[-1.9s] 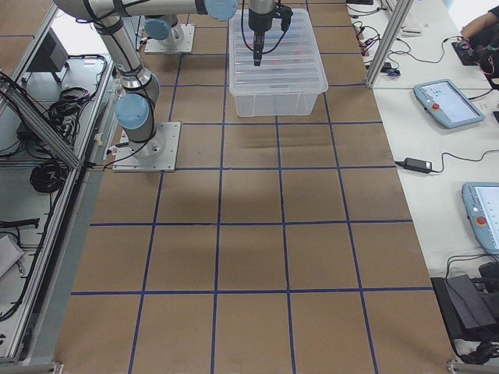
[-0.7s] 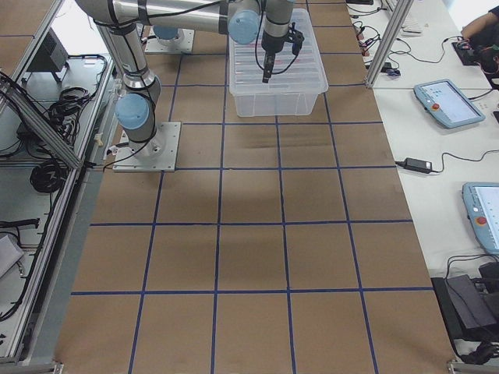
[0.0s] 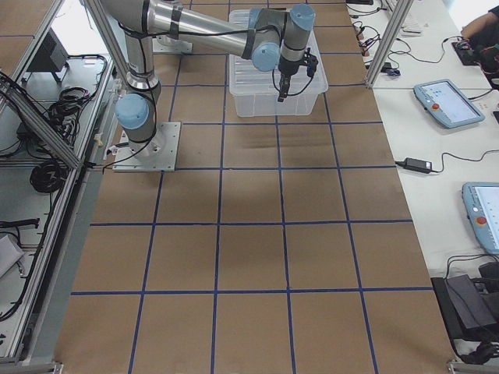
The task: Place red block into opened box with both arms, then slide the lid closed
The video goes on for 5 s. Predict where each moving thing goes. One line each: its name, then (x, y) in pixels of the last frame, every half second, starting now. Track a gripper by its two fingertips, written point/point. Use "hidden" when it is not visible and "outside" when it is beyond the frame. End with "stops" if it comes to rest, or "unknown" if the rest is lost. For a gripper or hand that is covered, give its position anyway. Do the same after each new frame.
clear plastic lid: (274, 48) (274, 51) (275, 54) (276, 58) (276, 64) (277, 70) (278, 76) (278, 78) stops
right gripper: (281, 100)/(281, 92) (283, 105)/(284, 96) (286, 110)/(287, 100) (288, 116)/(289, 105) (290, 123)/(291, 112) (292, 130)/(293, 119) (294, 137)/(295, 126) (295, 140)/(296, 129) (296, 138)/(297, 127) (298, 132)/(298, 121) (299, 126)/(300, 116)
left gripper: outside outside outside outside outside outside (274, 4)/(273, 0) (276, 6)/(275, 2) (277, 9)/(276, 5) (278, 13)/(277, 9) (278, 17)/(277, 13)

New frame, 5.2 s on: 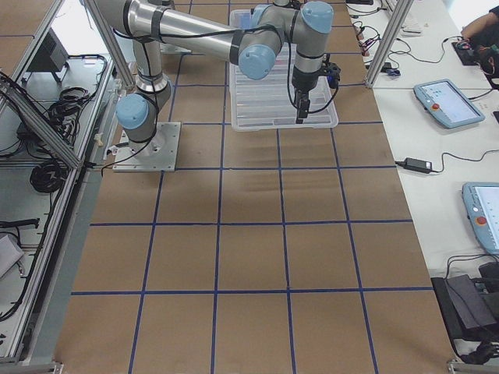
right gripper: (299, 123)/(300, 114) (298, 122)/(299, 112) (298, 121)/(299, 111) (298, 121)/(299, 111) (298, 123)/(298, 113) (297, 126)/(297, 116) (294, 133)/(295, 123) (291, 142)/(292, 131) (288, 150)/(289, 138) stops

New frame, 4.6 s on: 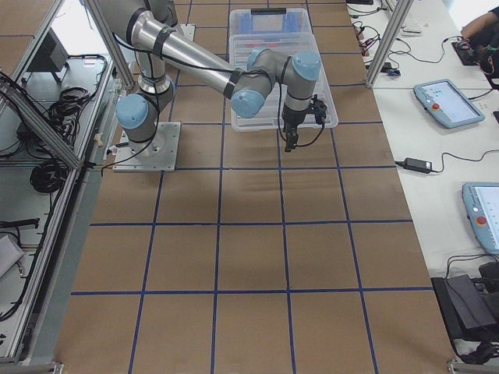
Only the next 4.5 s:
clear plastic lid: (279, 81) (278, 78) (277, 68) (276, 59) (274, 51) stops
right gripper: (288, 150)/(289, 138) (289, 145)/(290, 134) (289, 133)/(290, 123) (289, 121)/(289, 111) (287, 112)/(287, 102) (285, 106)/(286, 96) (284, 100)/(284, 91) (281, 93)/(282, 85) (273, 83)/(274, 75) (267, 75)/(268, 67)

